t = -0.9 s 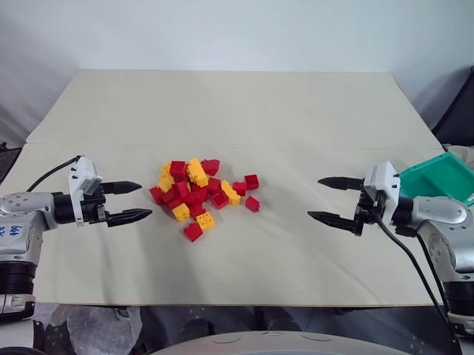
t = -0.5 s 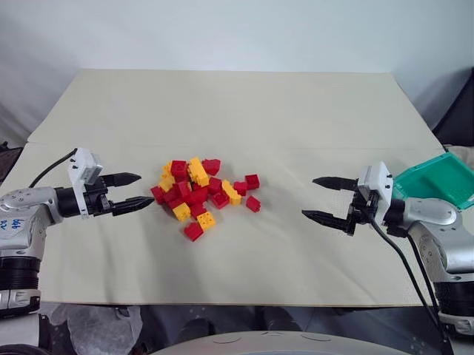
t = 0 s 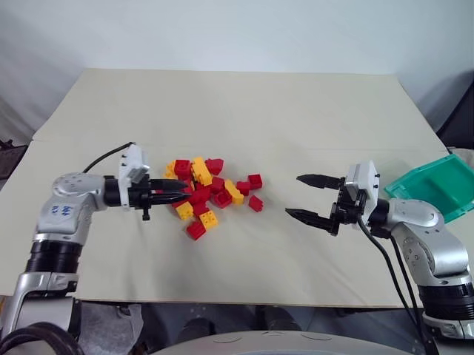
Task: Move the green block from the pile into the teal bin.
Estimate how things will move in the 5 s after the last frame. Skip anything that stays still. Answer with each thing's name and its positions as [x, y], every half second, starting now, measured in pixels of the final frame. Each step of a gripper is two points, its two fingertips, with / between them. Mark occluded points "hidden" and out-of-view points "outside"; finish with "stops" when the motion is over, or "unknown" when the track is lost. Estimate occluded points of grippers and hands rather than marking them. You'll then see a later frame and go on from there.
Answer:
green block: hidden [189, 169] [186, 169] [184, 169] [188, 168] [190, 167] [185, 169] [201, 150] [261, 180] [278, 184] [276, 183]
small red block: [182, 169] [194, 144] [216, 127] [227, 122] [230, 122] [233, 121] [227, 121] [230, 121] stops
large yellow block: [201, 171] [202, 158] [204, 149] [204, 146] [208, 146] [210, 145] [204, 146] [208, 145] stops
left gripper: [188, 184]/[192, 195] [193, 173]/[196, 178] [198, 176]/[200, 178] [180, 168]/[185, 175] [164, 154]/[177, 170] [182, 145]/[196, 169] [185, 160]/[193, 182] [199, 141]/[209, 157] [261, 169]/[268, 188] [272, 172]/[274, 200] [212, 157]/[216, 184]
right gripper: [296, 177]/[285, 209] [296, 183]/[283, 214] [296, 179]/[281, 209] [294, 175]/[280, 206] [291, 171]/[277, 202] [290, 172]/[276, 202] [295, 173]/[278, 202] [305, 168]/[287, 197] [339, 172]/[317, 200] [352, 179]/[327, 205] [380, 183]/[354, 210]

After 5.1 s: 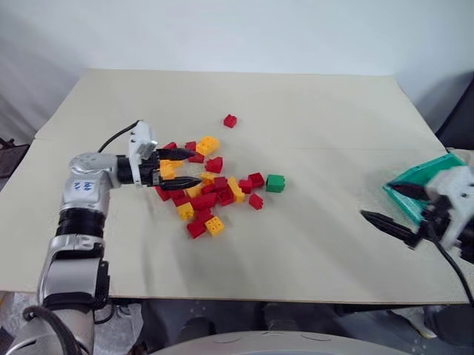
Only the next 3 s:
green block: [276, 183] [276, 183] [275, 180] [324, 166] hidden [435, 203] hidden
left gripper: [197, 154]/[202, 180] [196, 163]/[204, 192] [192, 163]/[204, 192] [208, 157]/[219, 185] [221, 149]/[228, 178] [224, 148]/[230, 178] [179, 173]/[189, 198]
right gripper: [387, 184]/[360, 212] [284, 169]/[275, 194] [271, 169]/[264, 183] [320, 156]/[310, 169] outside [434, 171]/[427, 177] [357, 175]/[347, 200]

